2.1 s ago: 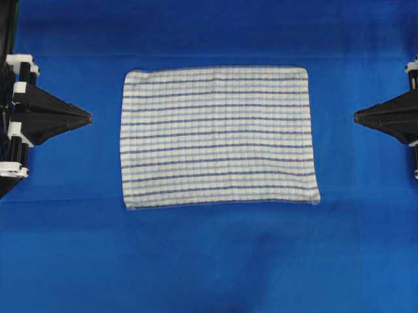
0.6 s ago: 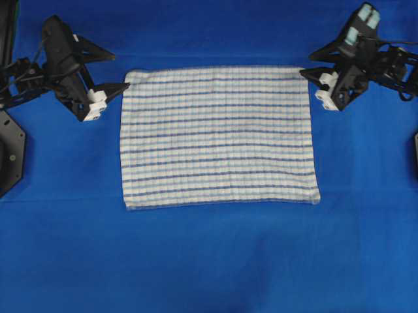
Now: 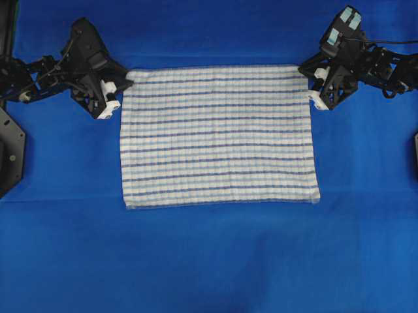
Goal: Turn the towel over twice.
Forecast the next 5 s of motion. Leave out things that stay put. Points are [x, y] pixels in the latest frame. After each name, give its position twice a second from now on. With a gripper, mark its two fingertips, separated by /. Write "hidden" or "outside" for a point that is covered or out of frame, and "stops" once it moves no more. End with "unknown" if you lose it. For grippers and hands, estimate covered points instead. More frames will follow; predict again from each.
blue-striped white towel: [217, 136] [218, 126] [217, 83] [217, 77] [216, 72] [216, 81] [215, 111] [215, 129] [215, 134] stops
robot's left gripper: [125, 66]/[132, 78] [130, 65]/[131, 68] [122, 8]/[124, 11] outside outside/[96, 4] [111, 95]/[111, 99] [114, 163]/[113, 167] [125, 186]/[124, 190] [125, 189]/[123, 196] [126, 175]/[117, 213] [111, 96]/[112, 139]
robot's right gripper: [298, 76]/[306, 63] [301, 70]/[308, 61] [309, 16]/[318, 6] outside outside [322, 104]/[325, 90] [311, 168]/[312, 155] [302, 198]/[303, 185] [307, 200]/[308, 187] [306, 212]/[307, 174] [307, 139]/[314, 99]

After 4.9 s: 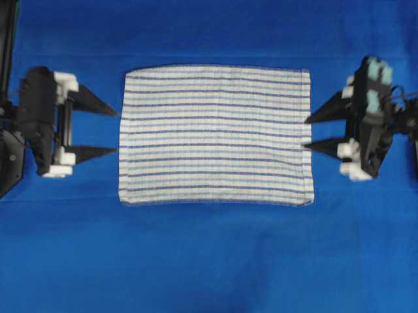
blue-striped white towel: [216, 136] [216, 136] [216, 136] [216, 136] [216, 134] [216, 131] [216, 102] [216, 56] [216, 23] [215, 35] [215, 86]
robot's left gripper: [119, 112]/[118, 154] [99, 82]/[102, 127] [107, 53]/[119, 91] [127, 47]/[141, 80] [137, 54]/[148, 79] [139, 66]/[140, 70] [139, 29]/[141, 33] outside outside outside [122, 105]/[123, 110]
robot's right gripper: [304, 155]/[309, 115] [314, 117]/[324, 77] [308, 84]/[326, 52] [298, 84]/[315, 57] [297, 86]/[313, 62] [301, 79]/[308, 68] [301, 44]/[309, 34] outside outside [324, 10]/outside [315, 111]/[320, 95]

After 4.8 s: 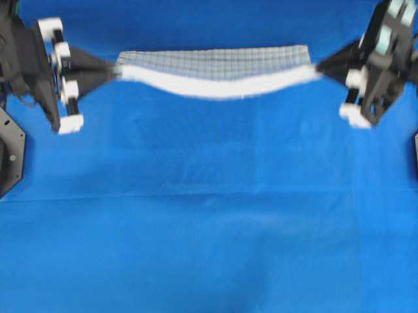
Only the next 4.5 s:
blue-striped white towel: [216, 72] [215, 110] [215, 123] [215, 135] [215, 140] [216, 142] stops
robot's left gripper: [122, 68]/[123, 72] [128, 150]/[128, 155] [133, 193]/[132, 197] [133, 194]/[131, 202] [137, 182]/[128, 215] [136, 160]/[129, 197] [103, 113]/[99, 155] [65, 104]/[62, 145] stops
robot's right gripper: [316, 77]/[323, 60] [314, 158]/[318, 144] [309, 196]/[312, 181] [309, 198]/[313, 184] [306, 211]/[313, 175] [306, 185]/[313, 142] [350, 136]/[360, 87] [378, 125]/[388, 82] [375, 125]/[387, 88] [375, 125]/[387, 88]

